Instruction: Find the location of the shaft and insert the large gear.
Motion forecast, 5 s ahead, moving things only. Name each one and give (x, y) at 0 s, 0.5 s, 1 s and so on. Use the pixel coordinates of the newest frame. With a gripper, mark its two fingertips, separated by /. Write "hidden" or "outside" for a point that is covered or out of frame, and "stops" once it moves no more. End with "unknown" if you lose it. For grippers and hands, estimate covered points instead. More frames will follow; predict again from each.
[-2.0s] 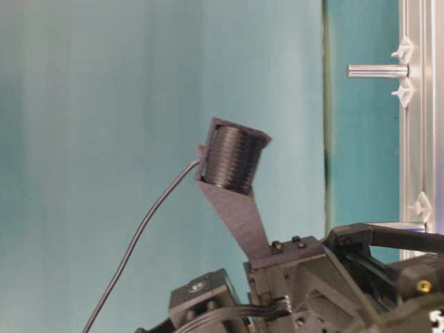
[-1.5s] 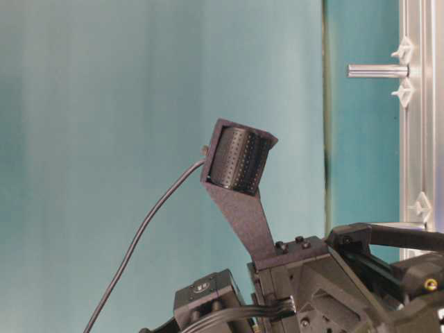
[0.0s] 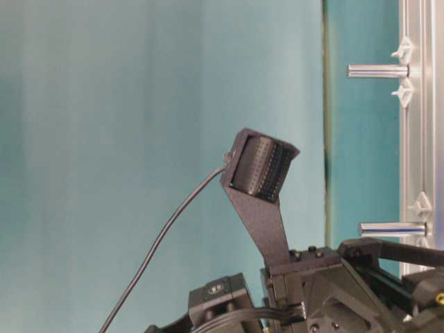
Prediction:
large blue gear: hidden hidden hidden hidden hidden (405, 194) (336, 140) (328, 106) (339, 79) (346, 62) (349, 57)
black robot gripper: outside outside outside outside outside (400, 205)/(380, 199) (333, 148)/(319, 142) (327, 110)/(315, 106) (339, 80)/(327, 77) (347, 60)/(335, 59) (349, 53)/(337, 53)

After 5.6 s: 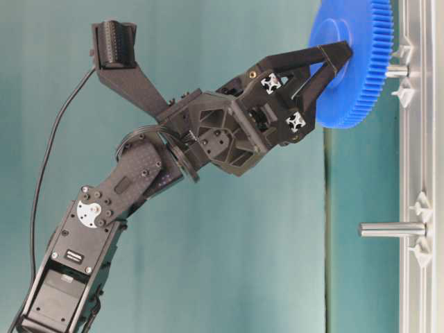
large blue gear: (351, 55) (348, 67) (350, 69) (352, 70) (377, 70) (395, 70) stops
black robot gripper: (350, 49)/(339, 50) (345, 65)/(336, 64) (346, 68)/(338, 67) (348, 70)/(340, 69) (340, 80)/(330, 80) (334, 80)/(324, 81) (334, 66)/(326, 67) (304, 78)/(292, 82) (255, 110)/(246, 126) (200, 158)/(203, 169) (190, 207)/(191, 212)

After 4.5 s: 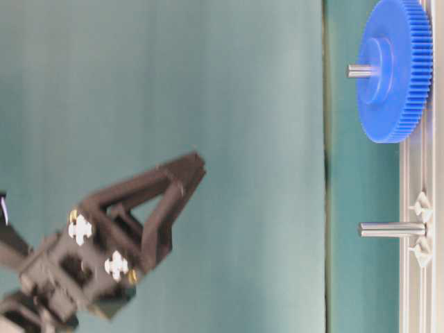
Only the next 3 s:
black robot gripper: (201, 157)/(203, 169) (190, 206)/(191, 212) (180, 254)/(179, 255) (182, 255)/(181, 256) stops

